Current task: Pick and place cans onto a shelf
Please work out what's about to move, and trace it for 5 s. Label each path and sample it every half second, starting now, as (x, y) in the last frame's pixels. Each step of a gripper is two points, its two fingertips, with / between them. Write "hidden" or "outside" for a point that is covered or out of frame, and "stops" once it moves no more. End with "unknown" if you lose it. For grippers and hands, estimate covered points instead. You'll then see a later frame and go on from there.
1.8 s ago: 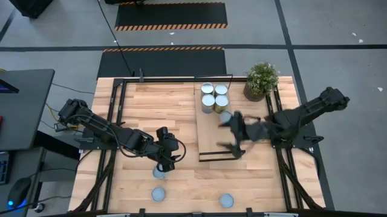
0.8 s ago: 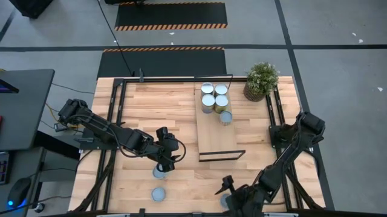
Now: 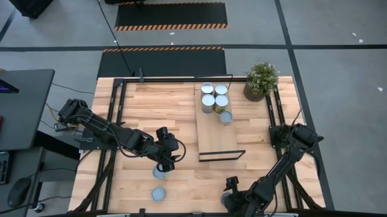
short can with silver lid: (227, 200) (226, 195) (210, 166) (203, 129) (205, 120) hidden hidden hidden hidden hidden hidden
robot's right gripper: (229, 208)/(225, 191) (227, 203)/(223, 189) (208, 174)/(206, 158) (201, 134)/(202, 121) (205, 133)/(206, 121) (208, 132)/(209, 119) (208, 130)/(210, 116) (201, 132)/(201, 117) (204, 133)/(203, 119) (206, 127)/(205, 114) (208, 122)/(208, 109)

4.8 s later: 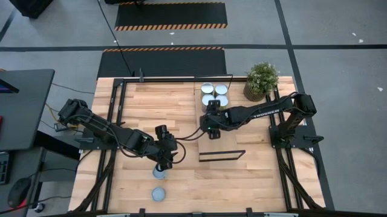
short can with silver lid: (159, 172) (159, 172) (159, 172) (159, 172) (159, 172) (166, 172) (170, 172) (171, 174) hidden (195, 139) (201, 136)
robot's left gripper: (176, 139)/(178, 152) (175, 141)/(177, 154) (165, 153)/(166, 166) (146, 169)/(148, 182) (146, 168)/(149, 180) (160, 168)/(163, 180) (169, 166)/(172, 182) (174, 165)/(176, 179) (181, 151)/(183, 162) (196, 134)/(196, 145) (205, 129)/(206, 140)
robot's right gripper: (207, 124)/(207, 110) (209, 123)/(209, 109) (218, 120)/(222, 105) (224, 130)/(226, 112) (225, 133)/(227, 115) stops

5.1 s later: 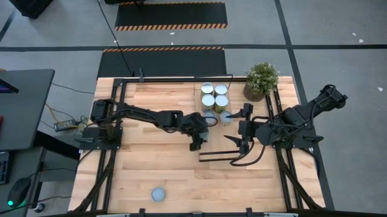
short can with silver lid: (202, 135) (205, 136) (207, 136) (207, 135) (208, 134) (209, 132) (210, 132) (213, 130) stops
robot's left gripper: (207, 130)/(207, 141) (209, 132)/(209, 144) (211, 128)/(210, 143) (211, 124)/(209, 140) (205, 121)/(203, 137) (205, 114)/(205, 130) (209, 122)/(207, 138) (210, 117)/(209, 132) (196, 126)/(194, 142) (171, 174)/(168, 191) (169, 188)/(166, 206)

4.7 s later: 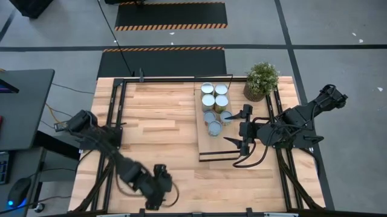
short can with silver lid: hidden hidden hidden (161, 181) (172, 158) (192, 136) (204, 143) stops
robot's left gripper: (169, 182)/(166, 200) (168, 188)/(163, 206) (162, 185)/(158, 201) (162, 179)/(159, 193) (172, 142)/(171, 155) (193, 129)/(192, 142) (205, 135)/(203, 148) (207, 138)/(205, 150) (207, 137)/(205, 152) (208, 138)/(205, 153) (201, 133)/(198, 148)

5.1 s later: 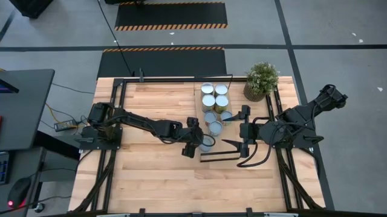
robot's left gripper: (201, 130)/(199, 145) (203, 129)/(202, 145) (188, 128)/(189, 143) (174, 135)/(176, 150) (165, 133)/(168, 148) (160, 132)/(163, 147) (156, 124)/(157, 138) (151, 121)/(152, 134) (150, 122)/(151, 133) (150, 127)/(151, 136) (150, 127)/(151, 136)
robot's right gripper: (222, 140)/(223, 121) (222, 140)/(223, 121) (227, 134)/(230, 117) (228, 137)/(230, 121) (232, 133)/(235, 118) (228, 129)/(232, 116) (224, 129)/(227, 117) (220, 129)/(224, 117) (220, 127)/(224, 114) (227, 128)/(230, 115) (229, 129)/(231, 116)

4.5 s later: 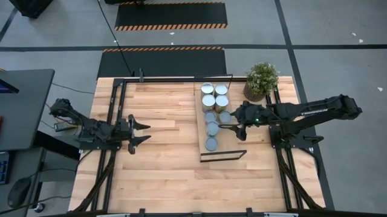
robot's right gripper: (227, 128)/(230, 115) (229, 129)/(231, 116) (233, 127)/(234, 113) (235, 123)/(238, 110) (240, 114)/(245, 103) stops

